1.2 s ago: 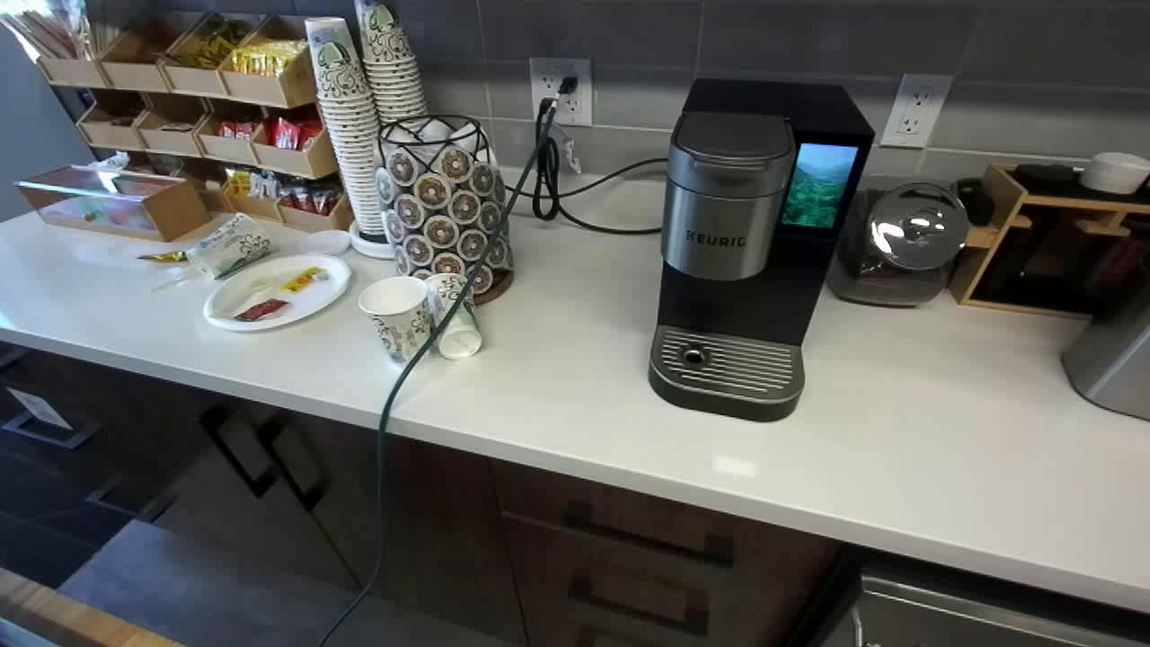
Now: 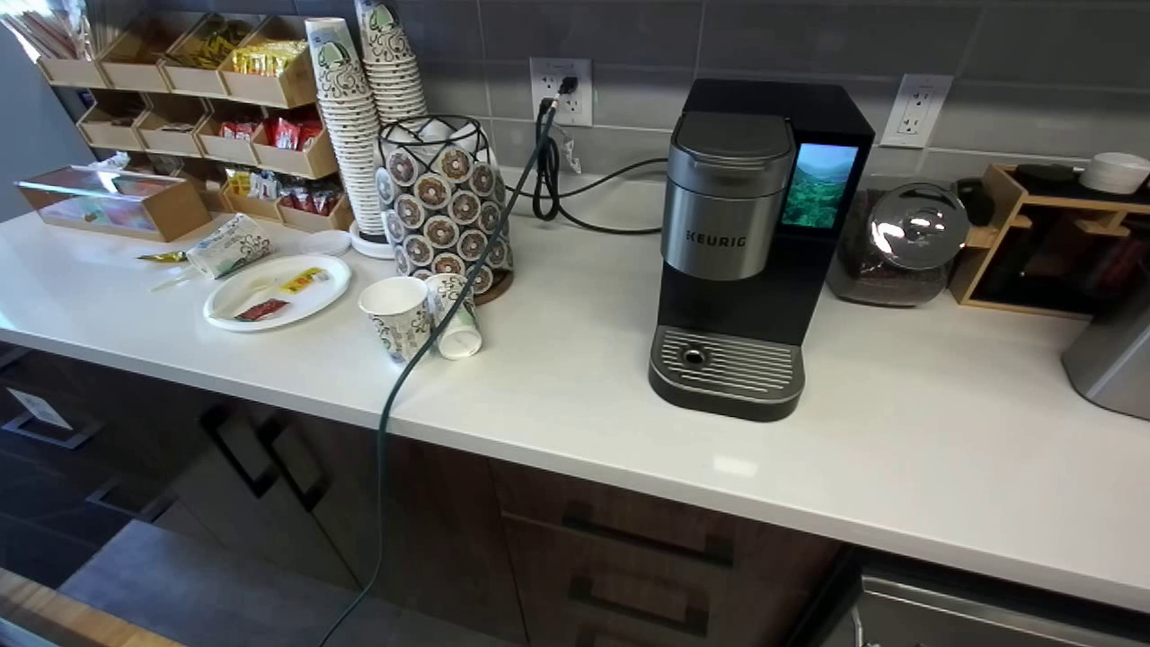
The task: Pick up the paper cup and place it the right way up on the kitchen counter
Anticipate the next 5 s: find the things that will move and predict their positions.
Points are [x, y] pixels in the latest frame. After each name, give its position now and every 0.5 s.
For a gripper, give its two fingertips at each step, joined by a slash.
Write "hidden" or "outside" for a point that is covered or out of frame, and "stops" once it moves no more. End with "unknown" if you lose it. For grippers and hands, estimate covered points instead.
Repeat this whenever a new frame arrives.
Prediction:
patterned paper cup: [228, 246] [228, 246] [228, 246] [228, 246] [228, 246] [228, 246] [228, 246] [228, 246] [228, 246] [211, 248] [192, 251]
gripper: outside [46, 157]/outside [152, 182]/[111, 188] [203, 215]/[164, 220] [236, 214]/[211, 206] [277, 208]/[268, 191] [274, 212]/[267, 196] [269, 220]/[262, 202] [275, 238]/[269, 217] [249, 252]/[244, 239] [244, 248]/[243, 246]

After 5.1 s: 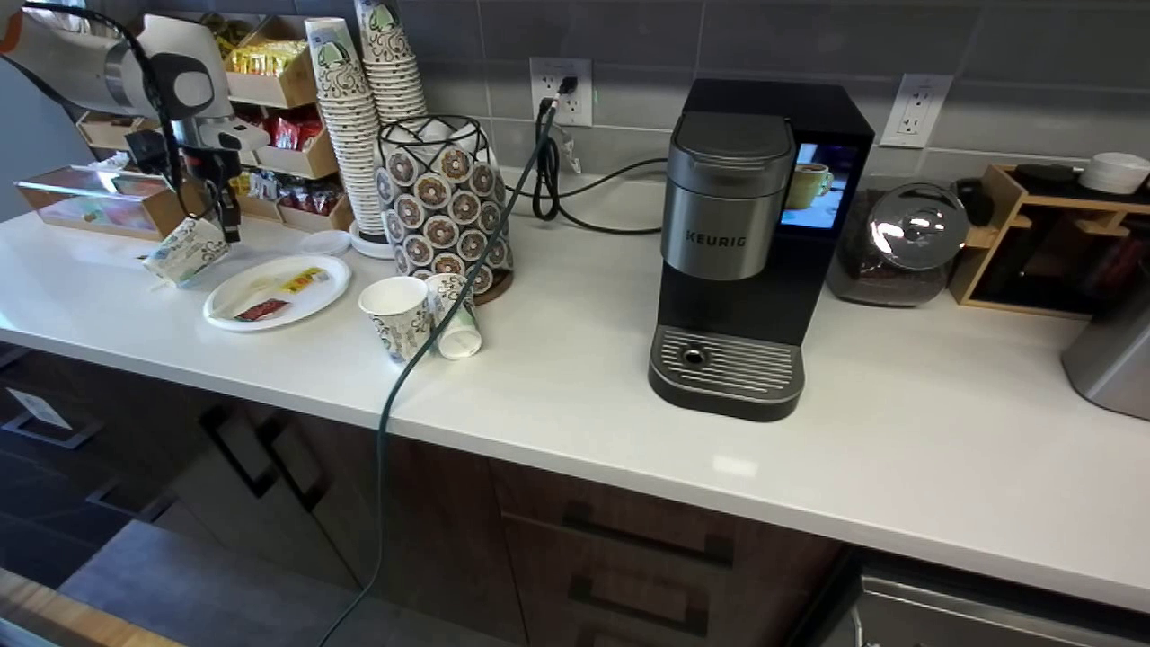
patterned paper cup: [187, 252] [165, 227] [144, 203] [157, 198] [169, 193] [182, 189] [198, 195] [212, 202] [217, 216] [222, 231] [225, 239]
gripper: [236, 244]/[236, 243] [194, 218]/[193, 217] [182, 186]/[181, 185] [223, 158]/[222, 157] [239, 142]/[238, 141] [212, 168]/[210, 167] [236, 161]/[235, 160] [240, 184]/[239, 183] [260, 202]/[259, 202] [239, 211]/[216, 199] [254, 206]/[215, 186]

